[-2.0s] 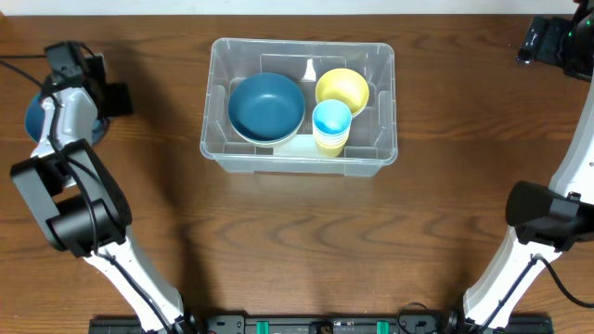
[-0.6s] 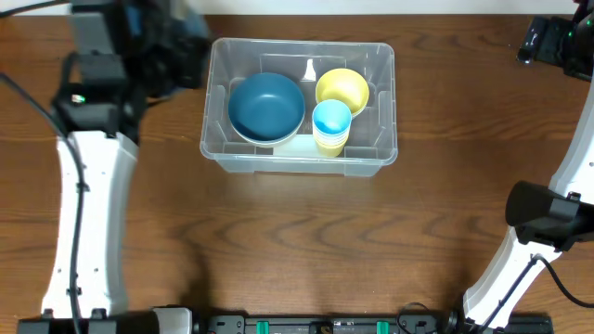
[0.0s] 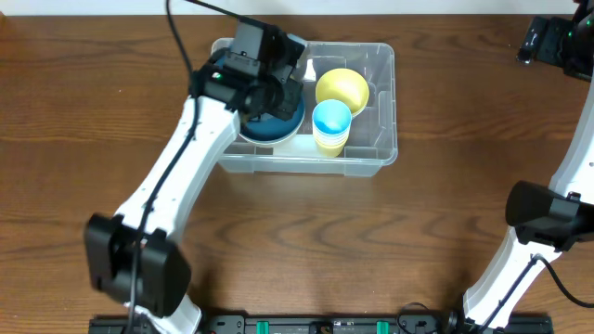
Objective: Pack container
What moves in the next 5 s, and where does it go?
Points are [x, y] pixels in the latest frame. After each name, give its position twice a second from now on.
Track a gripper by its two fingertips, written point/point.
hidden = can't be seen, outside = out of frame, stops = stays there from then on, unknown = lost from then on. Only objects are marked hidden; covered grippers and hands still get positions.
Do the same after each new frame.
dark blue bowl: [255, 80] [261, 95] [265, 104] stops
robot's left gripper: [290, 93]/[291, 94] [290, 110]/[291, 111] [272, 108]/[303, 121] [237, 104]/[287, 130] [170, 210]/[228, 237] [105, 260]/[172, 259] [148, 166]/[204, 171] [175, 180]/[222, 187] [166, 187]/[214, 188] stops
robot's right gripper: [530, 56]/[589, 75] [530, 56]/[589, 75] [530, 56]/[589, 75] [530, 56]/[589, 75] [530, 56]/[589, 75] [530, 56]/[589, 75] [530, 56]/[589, 75] [530, 56]/[589, 75] [530, 56]/[589, 75] [530, 56]/[589, 75] [519, 55]/[577, 71]

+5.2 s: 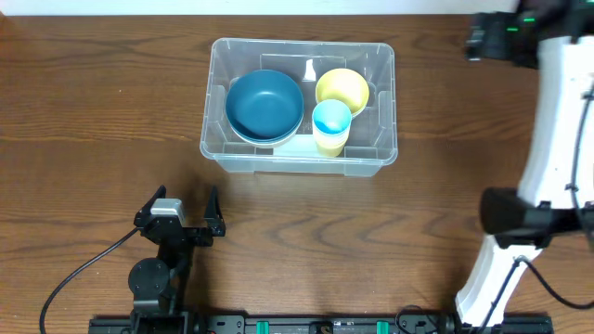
robot's right gripper: [465, 50]/[524, 57] [427, 60]/[495, 57] [489, 88]/[558, 86] [456, 172]/[514, 165] [440, 178]/[491, 174] [427, 187]/[475, 185] stops

